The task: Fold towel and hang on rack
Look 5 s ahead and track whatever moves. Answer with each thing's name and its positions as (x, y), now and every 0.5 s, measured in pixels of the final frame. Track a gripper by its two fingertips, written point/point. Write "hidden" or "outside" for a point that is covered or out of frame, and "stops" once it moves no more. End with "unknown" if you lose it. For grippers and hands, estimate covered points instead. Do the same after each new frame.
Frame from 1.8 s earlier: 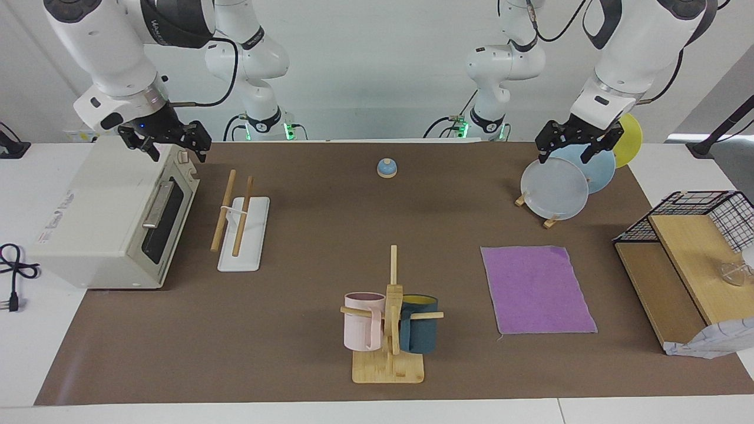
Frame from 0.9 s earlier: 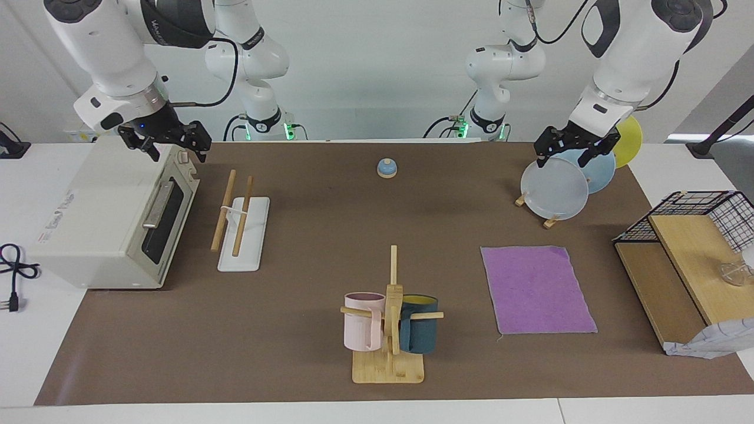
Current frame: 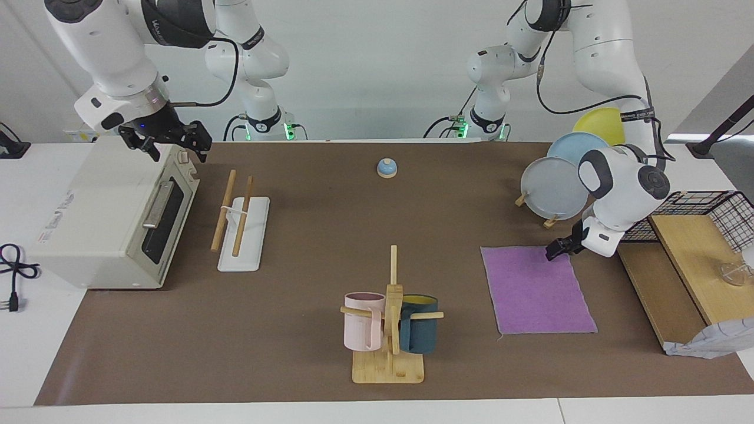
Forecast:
purple and grey towel: (537, 290) (537, 290) (537, 290) (534, 288) (523, 284) (502, 277) stops
robot's left gripper: (550, 258)/(575, 251) (553, 258)/(571, 253) (561, 257)/(565, 255) (562, 257)/(563, 256) (515, 243)/(516, 243) (468, 243)/(469, 243) (469, 245)/(486, 244) (492, 237)/(524, 236) (488, 240)/(512, 240) (486, 243)/(506, 243) (485, 246)/(501, 245)

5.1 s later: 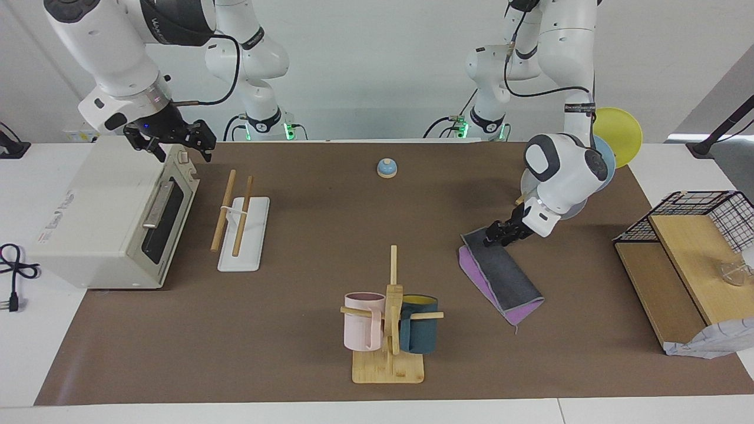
purple and grey towel: (502, 276) (502, 276) (501, 274) (491, 241) (458, 203) (412, 186) (379, 175) (367, 169) stops
robot's left gripper: (486, 247)/(500, 246) (492, 247)/(492, 247) (493, 243)/(494, 243) (494, 220)/(494, 220) (458, 185)/(458, 185) (413, 166)/(413, 165) (381, 156)/(380, 155) (363, 148)/(363, 147) stops
robot's right gripper: (165, 159)/(207, 159) (165, 159)/(207, 159) (165, 159)/(207, 159) (170, 160)/(212, 159) (220, 166)/(252, 167) (272, 163)/(289, 172) (310, 156)/(309, 178) (333, 151)/(333, 173) (340, 146)/(342, 169) (339, 144)/(343, 165) (342, 144)/(348, 163)

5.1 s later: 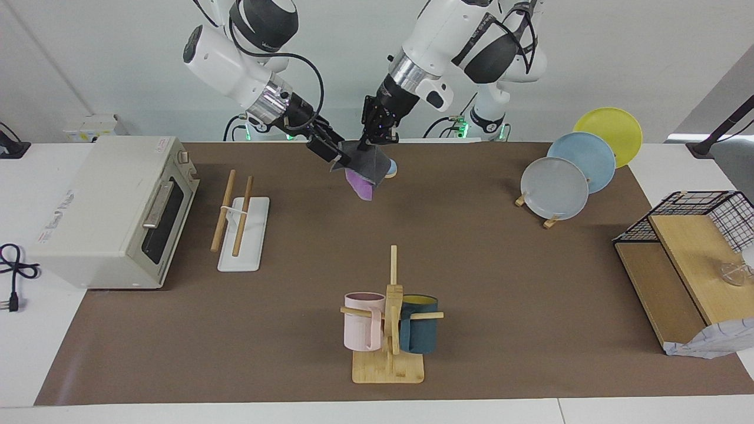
purple and grey towel: (364, 167) (364, 167) (357, 183) (318, 191) (265, 201) (237, 206) (225, 203) (225, 203) (229, 204) stops
robot's left gripper: (361, 149)/(361, 148) (361, 149)/(361, 148) (366, 156)/(360, 144) (389, 170)/(374, 142) (467, 204)/(458, 176) (513, 209)/(517, 187) (538, 203)/(561, 188) (558, 177)/(595, 171) (553, 168)/(591, 166) stops
robot's right gripper: (342, 145)/(349, 162) (348, 155)/(350, 158) (348, 156)/(348, 156) (309, 172)/(310, 172) (246, 184)/(247, 184) (208, 187)/(208, 187) (187, 187)/(188, 187) (189, 190)/(189, 190) (178, 190)/(197, 189) (162, 187)/(199, 184) (147, 163)/(189, 160)

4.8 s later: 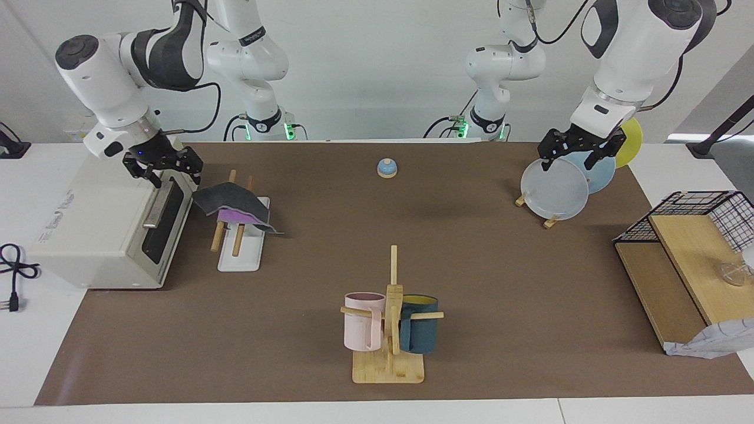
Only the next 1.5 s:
robot's right gripper: (144, 172)/(183, 169) (155, 160)/(197, 157) stops

